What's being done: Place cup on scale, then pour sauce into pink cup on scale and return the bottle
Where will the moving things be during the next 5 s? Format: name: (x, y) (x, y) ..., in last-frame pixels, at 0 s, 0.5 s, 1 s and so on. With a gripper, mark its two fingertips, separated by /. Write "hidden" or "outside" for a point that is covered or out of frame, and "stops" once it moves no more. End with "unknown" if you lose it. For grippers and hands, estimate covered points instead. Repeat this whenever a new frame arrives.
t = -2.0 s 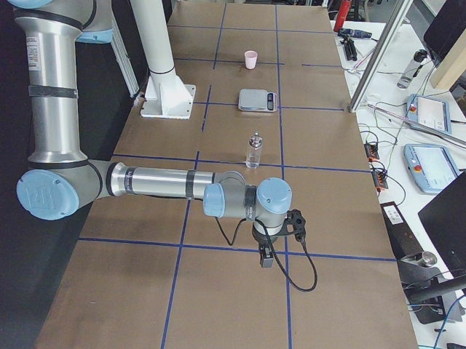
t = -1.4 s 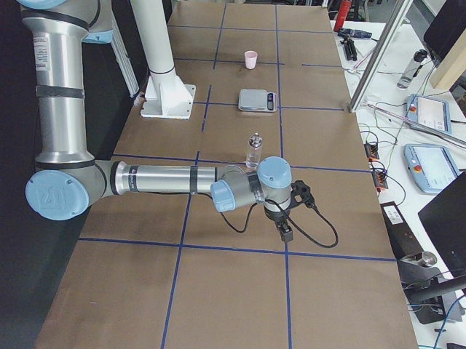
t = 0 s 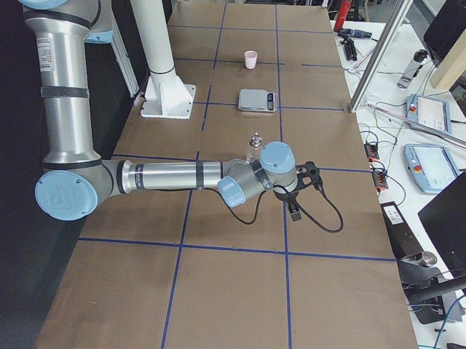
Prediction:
pink cup: (250, 60) (250, 60) (250, 60) (250, 60) (250, 60) (250, 60) (253, 64) (258, 68) (265, 78) (262, 83) (257, 88)
robot's left gripper: outside (264, 6)/(262, 9) (253, 35)/(253, 38) (251, 47)/(252, 50) (251, 50)/(252, 52) (251, 52)/(251, 52) (252, 53)/(252, 53) (258, 59)/(258, 59) (266, 69)/(266, 69) (261, 77)/(261, 77) (257, 79)/(257, 80)
robot's right gripper: (286, 193)/(295, 215) (283, 196)/(291, 219) (280, 198)/(288, 221) (278, 200)/(286, 223) (278, 200)/(285, 223) stops

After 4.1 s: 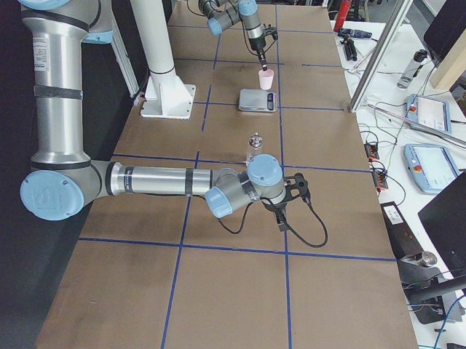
pink cup: (266, 79) (261, 84) (256, 89) stops
robot's left gripper: (266, 71)/(266, 71) (259, 78)/(259, 78) (257, 79)/(257, 80) (256, 80)/(256, 80) (256, 81)/(256, 81) (258, 75)/(257, 79) (264, 55)/(261, 64) (276, 23)/(271, 33) outside/(279, 2) outside outside
robot's right gripper: (276, 202)/(283, 225) (276, 202)/(283, 225) (276, 202)/(283, 225) (276, 202)/(283, 225) (276, 202)/(283, 225) (276, 202)/(284, 225) (279, 194)/(285, 217) (274, 149)/(277, 171) (258, 116)/(258, 137) (247, 120)/(244, 138) (240, 132)/(237, 148)

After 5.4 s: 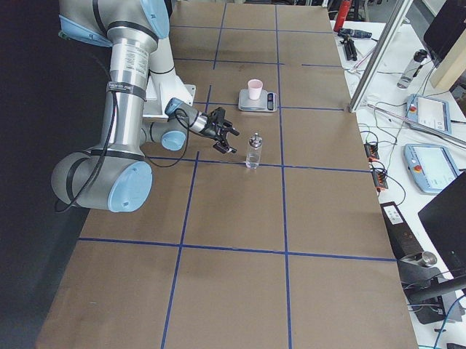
clear glass sauce bottle: (254, 151) (254, 151) (254, 151) (254, 151) (254, 151) (254, 151) (254, 151) (254, 151) (255, 150) (255, 145) (256, 131)
robot's right gripper: (238, 136)/(236, 152) (238, 135)/(236, 151) (241, 136)/(239, 151) (245, 142)/(243, 157) (246, 143)/(244, 158) (250, 142)/(248, 157) (255, 144)/(253, 158) (258, 148)/(255, 162) (259, 148)/(257, 162) (262, 145)/(260, 154) (262, 129)/(262, 137)

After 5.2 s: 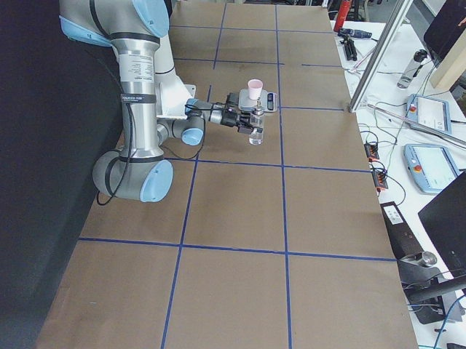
clear glass sauce bottle: (256, 126) (256, 116) (256, 106) (256, 96) (257, 98) (258, 99) (258, 97) stops
robot's right gripper: (263, 123)/(262, 131) (262, 115)/(263, 121) (259, 104)/(262, 104) (260, 100)/(263, 96) (262, 104)/(264, 97) (262, 103)/(265, 94) (263, 102)/(265, 91) stops

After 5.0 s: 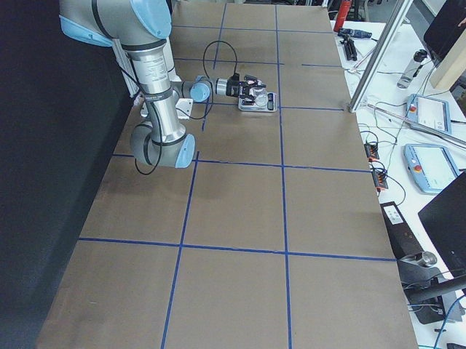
clear glass sauce bottle: (259, 94) (259, 92) (259, 90) (258, 89) (257, 91) (256, 94) (254, 109) (252, 124) (250, 138) (250, 142) (250, 144)
robot's right gripper: (264, 100)/(266, 88) (264, 100)/(266, 88) (264, 98)/(266, 86) (264, 96)/(265, 86) (262, 96)/(265, 89) (260, 97)/(263, 96) (257, 101)/(261, 107) (255, 119)/(258, 128) (255, 134)/(257, 144) (254, 140)/(256, 150) (254, 140)/(256, 150)

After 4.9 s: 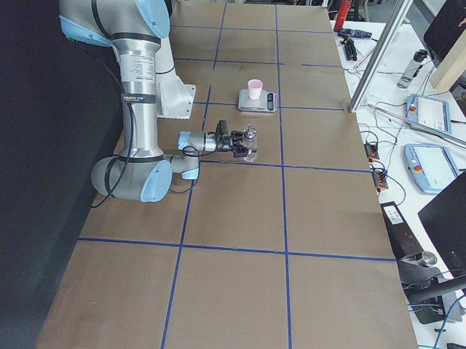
robot's right gripper: (254, 140)/(256, 150) (254, 139)/(256, 148) (252, 137)/(255, 150) (252, 136)/(255, 150) (252, 132)/(255, 146) (252, 125)/(255, 139) (251, 122)/(252, 136) (251, 109)/(252, 124) (251, 96)/(253, 112) (244, 98)/(246, 112) (230, 93)/(235, 99)

